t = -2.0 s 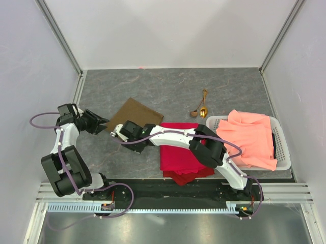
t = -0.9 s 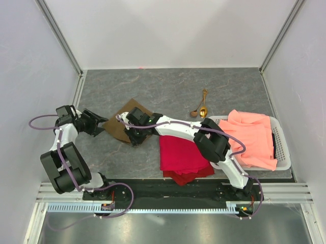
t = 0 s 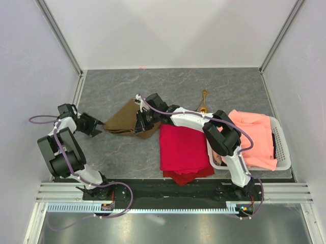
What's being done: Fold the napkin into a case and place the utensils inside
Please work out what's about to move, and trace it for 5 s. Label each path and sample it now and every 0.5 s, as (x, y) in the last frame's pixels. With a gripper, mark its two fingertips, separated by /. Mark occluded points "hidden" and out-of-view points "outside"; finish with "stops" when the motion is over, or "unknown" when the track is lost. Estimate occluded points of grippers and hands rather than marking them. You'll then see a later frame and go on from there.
brown napkin: (133, 120) (133, 119) (133, 118) (134, 118) (131, 121) (128, 132) (133, 133) (135, 133) (136, 134) stops
robot's left gripper: (101, 131)/(104, 124) (102, 130)/(104, 124) (102, 127)/(105, 121) (105, 127)/(108, 121) (104, 124)/(104, 124) (96, 134)/(96, 134) (104, 128)/(104, 128) (110, 125)/(110, 125) (118, 125)/(118, 125) (121, 126)/(121, 126) (123, 126)/(123, 126)
robot's right gripper: (134, 133)/(134, 133) (135, 126)/(135, 126) (134, 124)/(134, 124) (133, 122)/(133, 122) (134, 136)/(134, 136) (128, 148)/(128, 148) (138, 147)/(138, 147) (144, 148)/(144, 148) (148, 150)/(148, 150) (150, 151)/(150, 151) (153, 151)/(153, 151)

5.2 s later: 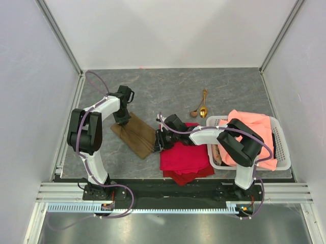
brown napkin: (137, 135) (135, 135) (135, 134) (135, 134) (136, 133) (137, 132) (137, 132) (135, 129) (133, 130) stops
robot's left gripper: (123, 125)/(123, 125) (122, 124)/(122, 124) (122, 124)/(126, 122) (115, 119)/(115, 119) (122, 123)/(122, 123) (122, 121)/(122, 121) (124, 120)/(124, 120) (124, 117)/(124, 117) (124, 113)/(125, 111) (137, 140)/(141, 138) (134, 147)/(139, 145)
robot's right gripper: (153, 152)/(156, 151) (144, 145)/(147, 144) (141, 149)/(141, 149) (141, 149)/(141, 149) (142, 148)/(142, 148) (141, 144)/(141, 144) (142, 145)/(143, 145) (138, 147)/(138, 147) (140, 128)/(146, 127) (147, 125)/(153, 124) (149, 131)/(152, 130)

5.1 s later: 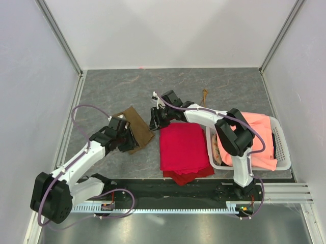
robot's left gripper: (134, 147)/(138, 145) (129, 138)/(130, 136) (130, 137)/(132, 136) (130, 137)/(132, 136) (133, 135)/(134, 134) (142, 122)/(142, 122) (145, 126)/(145, 126) (144, 126)/(144, 126) (144, 125)/(144, 125) (124, 117)/(124, 117) (125, 125)/(125, 125)
robot's right gripper: (149, 131)/(153, 130) (137, 145)/(141, 144) (137, 149)/(140, 149) (137, 148)/(137, 148) (142, 144)/(142, 144) (142, 143)/(142, 143) (142, 139)/(142, 139) (147, 138)/(147, 138) (147, 140)/(147, 140) (144, 138)/(144, 138) (141, 132)/(143, 131)

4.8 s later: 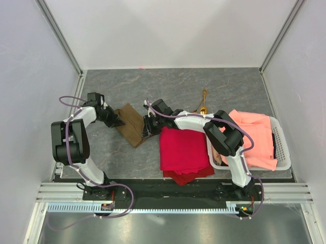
brown napkin: (133, 125) (131, 126) (130, 125) (129, 127) (128, 129) (128, 130) stops
robot's left gripper: (125, 123)/(125, 123) (122, 125)/(122, 125) (123, 111)/(123, 111) (123, 113)/(123, 113) (119, 107)/(120, 107) (115, 120)/(115, 120) (116, 128)/(116, 128) (116, 128)/(116, 128) (110, 122)/(113, 120) (130, 127)/(137, 125) (144, 132)/(152, 131)
robot's right gripper: (143, 137)/(145, 137) (144, 129)/(145, 129) (145, 130)/(145, 130) (141, 137)/(141, 137) (136, 136)/(137, 136) (118, 143)/(118, 143) (117, 152)/(117, 152) (120, 151)/(120, 151) (125, 151)/(126, 151) (149, 120)/(156, 120) (167, 116)/(177, 116)

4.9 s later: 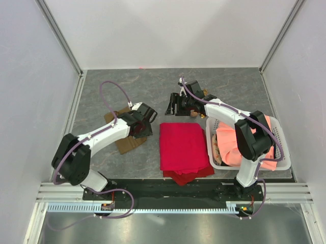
robot's left gripper: (141, 135)/(149, 134) (142, 134)/(150, 132) (141, 135)/(149, 133) (143, 135)/(143, 135) (141, 135)/(141, 135) (140, 138)/(140, 138) (139, 138)/(139, 138) (139, 138)/(139, 138) (139, 139)/(139, 139) (140, 140)/(143, 139) (127, 127)/(128, 126)
robot's right gripper: (166, 114)/(175, 115) (168, 118)/(178, 118) (171, 121)/(181, 121) (172, 119)/(182, 120) (160, 119)/(169, 120) (140, 125)/(149, 127) (135, 128)/(142, 131) (132, 129)/(138, 132) (136, 126)/(137, 127) (134, 123)/(134, 123) (134, 124)/(134, 124)

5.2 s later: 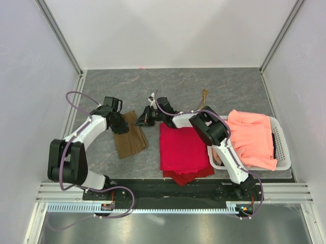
robot's left gripper: (128, 131)/(128, 130) (126, 130)/(126, 130) (122, 128)/(122, 128) (126, 127)/(126, 127) (130, 126)/(130, 126) (122, 128)/(122, 128) (128, 130)/(128, 130) (127, 131)/(127, 131) (121, 134)/(121, 134) (121, 133)/(121, 133) (118, 116)/(118, 116)
robot's right gripper: (134, 125)/(134, 125) (131, 127)/(131, 127) (132, 127)/(132, 127) (132, 126)/(132, 126) (131, 124)/(131, 124) (131, 123)/(131, 123) (128, 122)/(128, 122) (127, 126)/(127, 126) (127, 126)/(127, 126) (124, 128)/(124, 128) (123, 130)/(123, 130)

